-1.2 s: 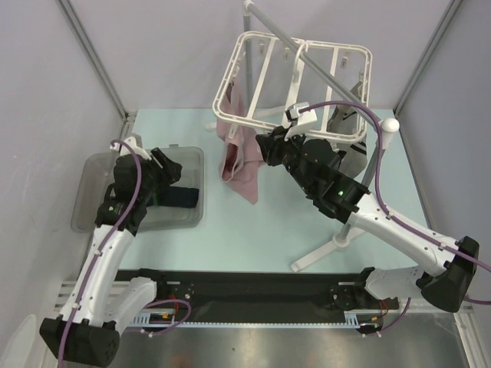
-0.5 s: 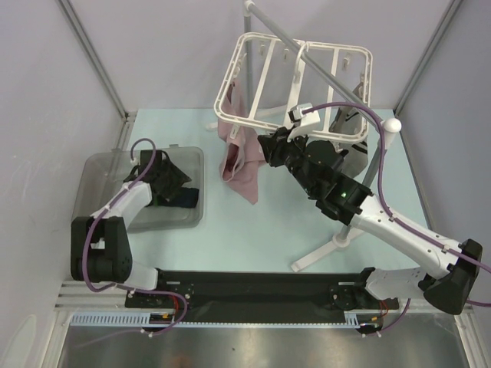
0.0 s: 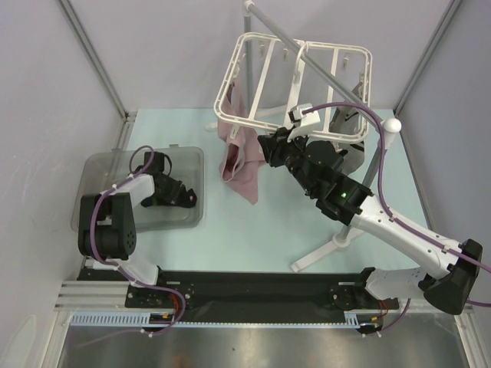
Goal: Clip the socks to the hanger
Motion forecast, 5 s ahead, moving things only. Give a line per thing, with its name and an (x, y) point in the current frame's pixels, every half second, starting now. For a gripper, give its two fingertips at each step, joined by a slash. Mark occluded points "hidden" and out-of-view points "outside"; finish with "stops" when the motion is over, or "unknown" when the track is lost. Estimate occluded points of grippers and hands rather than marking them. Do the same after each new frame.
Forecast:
dark navy sock: (173, 198) (175, 184) (208, 195) (237, 186) (249, 173) (253, 171) (253, 172) (253, 172) (255, 166) (252, 167) (249, 169)
robot's left gripper: (182, 198)/(185, 193) (178, 181)/(178, 181) (214, 188)/(214, 188) (242, 175)/(242, 175) (249, 160)/(249, 160) (252, 157)/(252, 157) (253, 158)/(253, 158) (252, 157)/(252, 157) (253, 151)/(253, 151) (249, 158)/(249, 158) (245, 152)/(245, 152)

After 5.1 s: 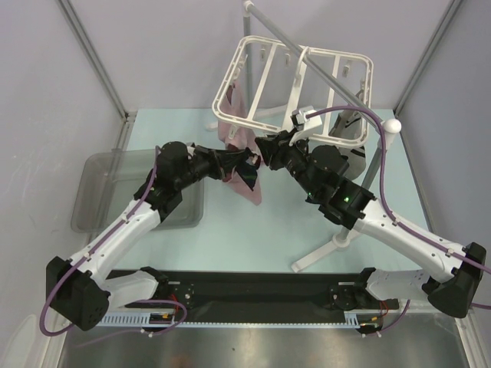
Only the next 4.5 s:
dark navy sock: (248, 169) (249, 168) (251, 167) (254, 166) (255, 165) (257, 162) (265, 158) (256, 164) (265, 157) (263, 162)
robot's left gripper: (245, 151)/(245, 151) (243, 149)/(243, 149) (243, 148)/(243, 148) (252, 149)/(252, 149) (253, 149)/(253, 149) (256, 155)/(252, 139) (250, 176)/(248, 154) (239, 195)/(243, 181) (229, 232)/(232, 229) (227, 233)/(226, 235)
robot's right gripper: (257, 139)/(263, 137) (258, 140)/(264, 138) (258, 140)/(264, 139) (258, 139)/(264, 137) (255, 141)/(266, 138) (246, 153)/(272, 144) (258, 172)/(283, 158) (264, 221)/(282, 201) (273, 252)/(290, 238) (279, 245)/(293, 239)

